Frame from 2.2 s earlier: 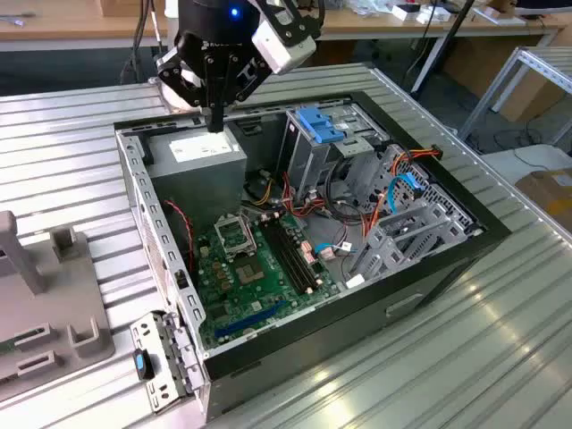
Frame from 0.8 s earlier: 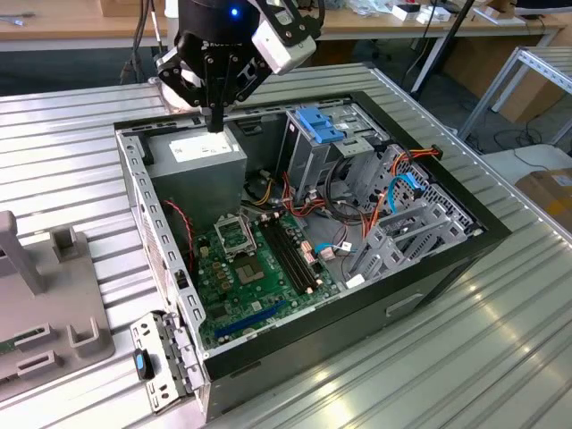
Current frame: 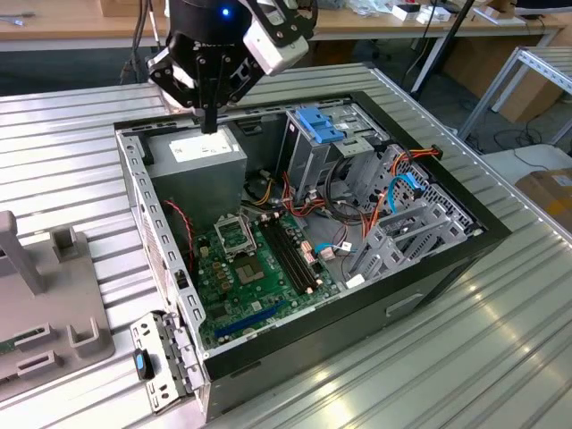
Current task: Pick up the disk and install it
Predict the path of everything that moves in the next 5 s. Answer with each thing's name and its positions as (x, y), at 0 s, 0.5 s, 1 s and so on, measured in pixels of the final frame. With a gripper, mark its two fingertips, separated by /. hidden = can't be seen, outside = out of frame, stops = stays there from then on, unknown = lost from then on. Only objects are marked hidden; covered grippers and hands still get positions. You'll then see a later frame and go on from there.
black two-finger gripper: (206, 132)/(213, 131) (203, 133)/(211, 132) (201, 133)/(209, 133) (199, 134)/(207, 133) (195, 135)/(203, 134) (191, 135)/(199, 134) (186, 136)/(195, 135) (182, 136)/(190, 136) (179, 137)/(187, 136) (175, 138)/(183, 137) (171, 138)/(179, 137)

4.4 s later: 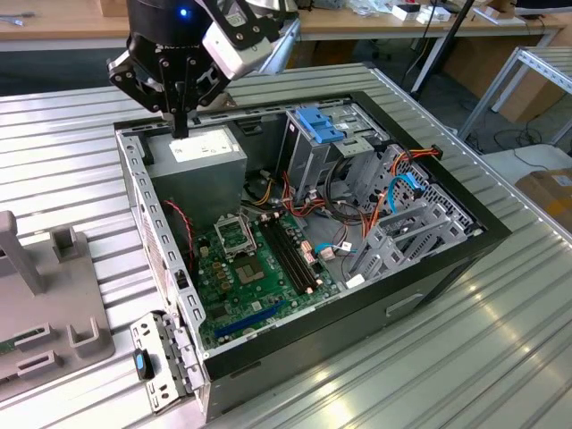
black two-finger gripper: (176, 138)/(184, 137) (172, 138)/(180, 137) (167, 139)/(175, 138) (164, 139)/(172, 138) (161, 140)/(169, 139) (158, 140)/(166, 139) (154, 141)/(163, 140) (151, 142)/(160, 141) (147, 142)/(156, 141) (144, 143)/(153, 142) (138, 144)/(147, 143)

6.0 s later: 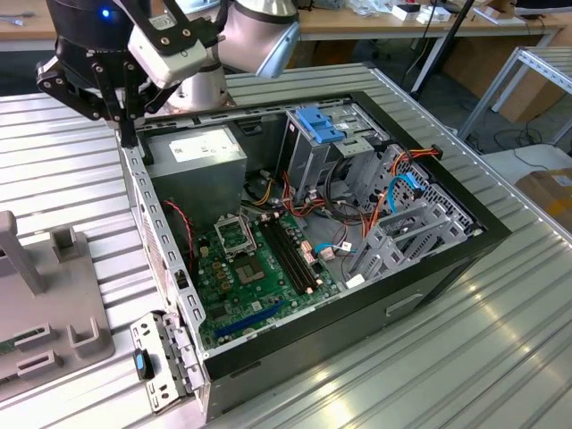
black two-finger gripper: (125, 147)/(134, 146) (120, 147)/(129, 146) (115, 148)/(124, 147) (109, 149)/(118, 148) (103, 150)/(112, 149) (97, 151)/(106, 150) (88, 153)/(97, 152) (77, 154)/(87, 153) (64, 157)/(74, 156) (47, 159)/(58, 159) (40, 161)/(51, 160)

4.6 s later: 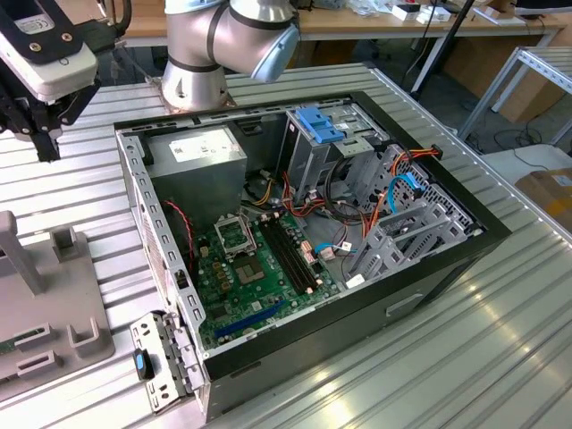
black two-finger gripper: (44, 160)/(55, 159) (40, 161)/(51, 160) (39, 161)/(50, 160) (36, 162)/(46, 161) (33, 163)/(44, 161) (31, 163)/(42, 162) (27, 163)/(38, 162) (22, 164)/(33, 163) (17, 165)/(29, 164) (13, 166)/(24, 164) (10, 164)/(22, 163)

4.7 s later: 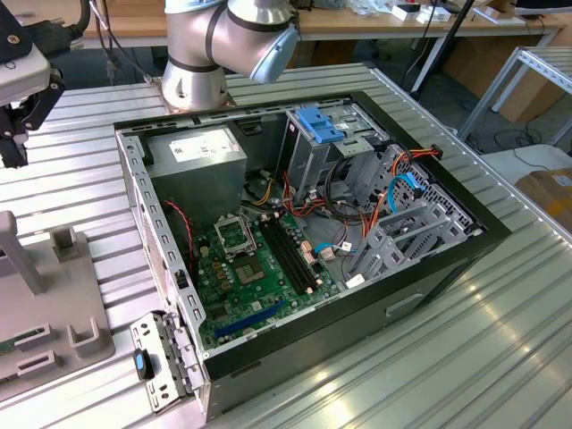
black two-finger gripper: (11, 166)/(22, 164) (10, 162)/(22, 161) (9, 158)/(21, 157) (9, 153)/(20, 152) (8, 152)/(20, 151) (7, 151)/(17, 149) (5, 150)/(13, 148) (3, 149)/(9, 147) (1, 148)/(4, 146) outside outside

